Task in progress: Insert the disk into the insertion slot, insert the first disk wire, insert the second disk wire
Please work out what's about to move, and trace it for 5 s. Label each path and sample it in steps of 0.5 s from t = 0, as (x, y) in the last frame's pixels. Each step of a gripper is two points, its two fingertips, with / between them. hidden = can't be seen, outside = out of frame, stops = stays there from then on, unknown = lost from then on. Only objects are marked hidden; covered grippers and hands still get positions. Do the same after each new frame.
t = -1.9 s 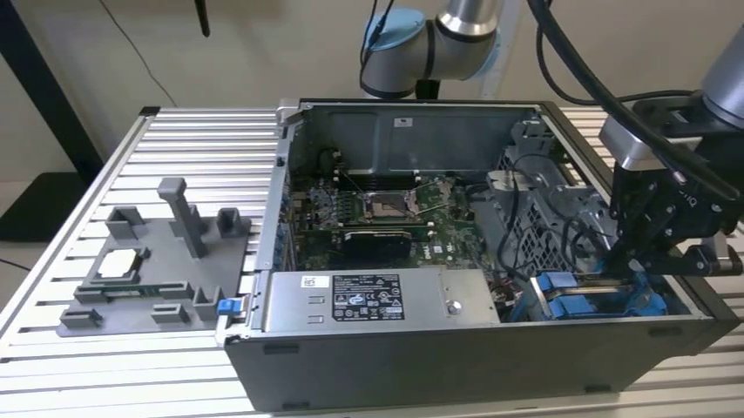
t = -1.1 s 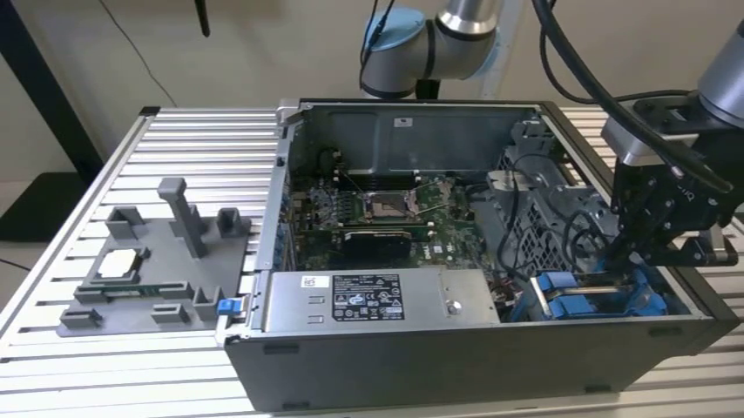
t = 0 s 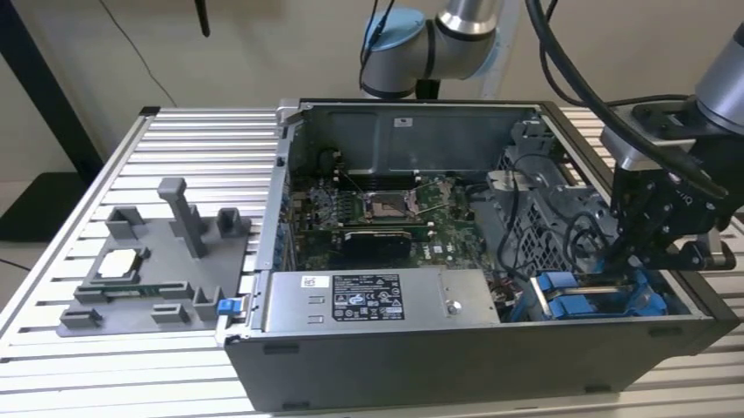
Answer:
gripper: (617, 266)/(617, 266) (617, 268)/(617, 268) (616, 270)/(616, 270) (613, 274)/(613, 274) (600, 233)/(643, 303) (606, 225)/(650, 295) (610, 218)/(657, 288) (614, 213)/(662, 283) (616, 209)/(665, 280) (616, 209)/(665, 279) (622, 209)/(671, 279)

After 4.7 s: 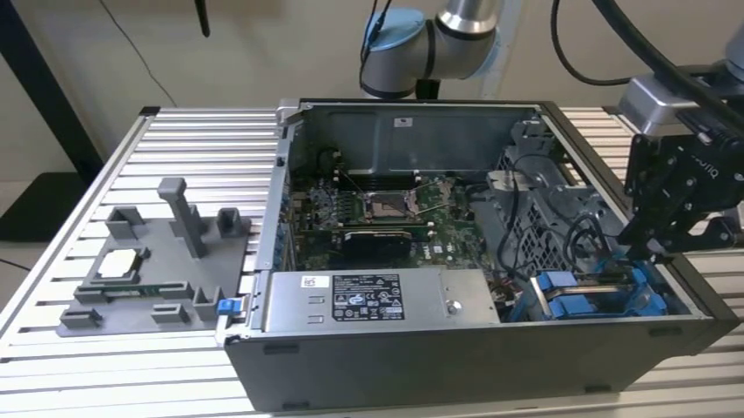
gripper: (617, 209)/(666, 279) (626, 209)/(676, 279) (636, 209)/(688, 279) (644, 211)/(698, 282) (650, 213)/(706, 284) (650, 213)/(706, 284) (650, 213)/(706, 284) (648, 212)/(702, 283) (661, 250)/(661, 250) (655, 242)/(655, 242) (653, 235)/(653, 235)

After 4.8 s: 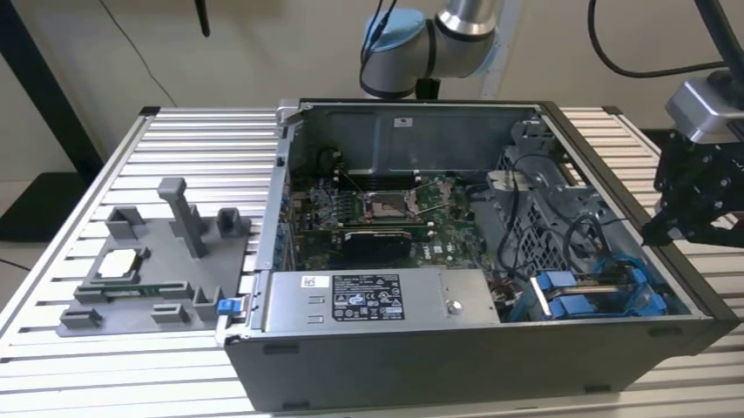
black disk cable: (574, 214) (574, 211) (573, 209) (573, 207) (568, 206) (564, 205) (559, 205) (556, 204) stops
gripper: (654, 238)/(654, 238) (652, 229)/(652, 229) (652, 222)/(652, 222) (648, 217)/(648, 217) (641, 215)/(641, 215) (630, 215)/(630, 215) (617, 215)/(617, 215) (605, 216)/(605, 216) stops

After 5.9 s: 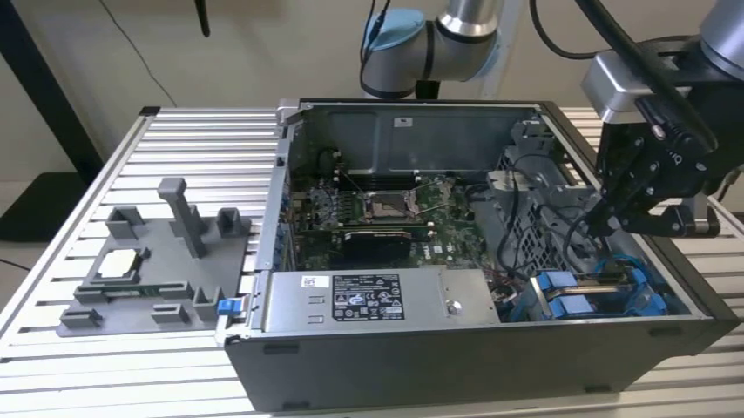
gripper: (597, 227)/(597, 227) (594, 231)/(594, 231) (593, 233)/(593, 233) (593, 234)/(593, 234) (592, 234)/(592, 234) (591, 237)/(591, 237) (588, 241)/(588, 241) (587, 243)/(587, 243) stops

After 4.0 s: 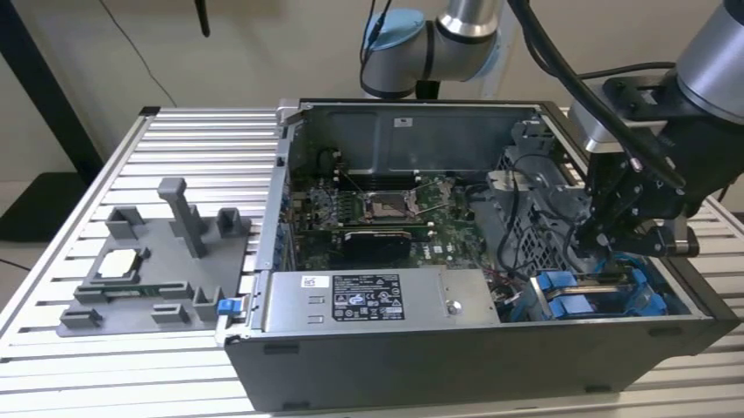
gripper: (587, 243)/(587, 243) (587, 244)/(587, 244) (586, 246)/(586, 246) (585, 249)/(585, 249) (587, 254)/(587, 254) (589, 263)/(589, 263) (590, 263)/(590, 263) (596, 263)/(596, 263) stops

